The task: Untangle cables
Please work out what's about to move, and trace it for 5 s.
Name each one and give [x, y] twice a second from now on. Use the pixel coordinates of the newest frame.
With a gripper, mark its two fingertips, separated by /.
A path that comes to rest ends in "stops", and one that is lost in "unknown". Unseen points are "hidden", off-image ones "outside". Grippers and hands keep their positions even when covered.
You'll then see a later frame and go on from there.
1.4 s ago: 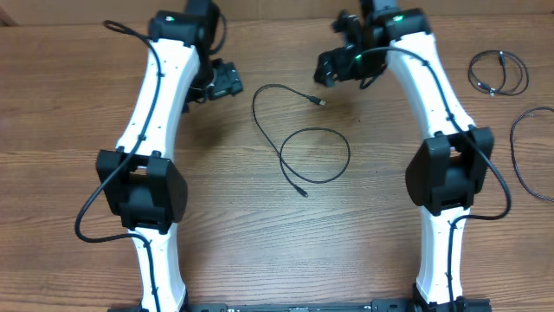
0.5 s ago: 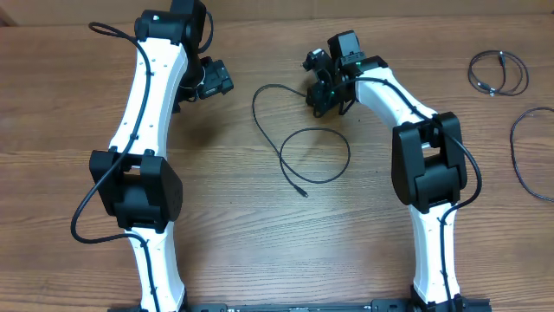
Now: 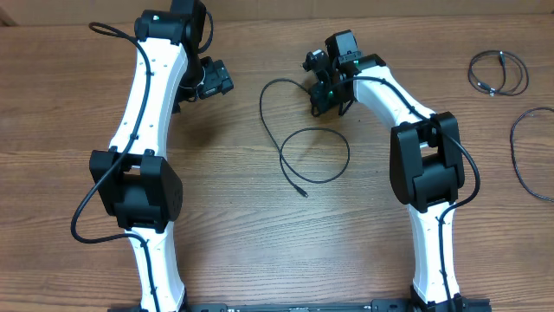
black USB cable: [301, 137] [305, 142] [309, 148] [310, 153] [307, 159] [308, 157] [313, 148] [317, 138] [319, 133] [319, 133] [326, 130]
robot's right gripper: [318, 101]/[318, 101] [336, 111]/[337, 111] [362, 134]/[362, 134] [330, 169]/[331, 169] [298, 184]/[337, 182] [315, 147]/[354, 147] [325, 151]/[348, 143] [338, 142]/[338, 142] [344, 142]/[378, 160] [340, 107]/[375, 102] [334, 115]/[338, 112]

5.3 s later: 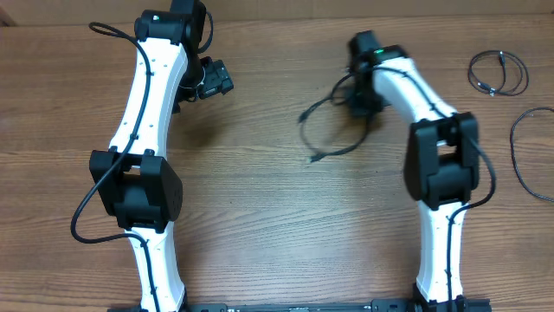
black USB cable: [336, 127] [413, 110] [428, 107] stops
robot's right gripper: [375, 111]/[375, 111] [462, 112]/[462, 112] [448, 88]/[484, 101] [468, 48]/[509, 63] [438, 163]/[487, 167] [422, 218]/[474, 220] [418, 192]/[469, 183] [391, 172]/[437, 155] [395, 174]/[439, 167] [400, 175]/[445, 173] [399, 176]/[447, 172]

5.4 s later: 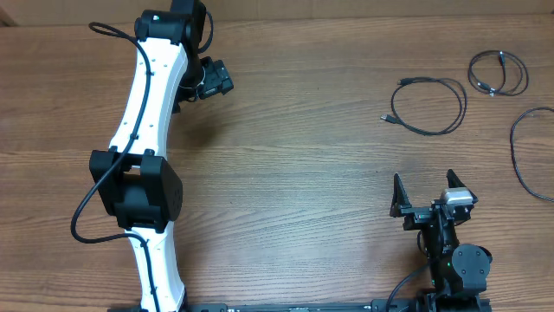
robot's left gripper: [184, 110]/[223, 94] [184, 106]/[224, 89] [140, 93]/[191, 68] [88, 160]/[148, 133] [90, 238]/[139, 213] [135, 208]/[175, 195] [146, 196]/[182, 183] [151, 183]/[191, 177] [160, 182]/[205, 184] stops

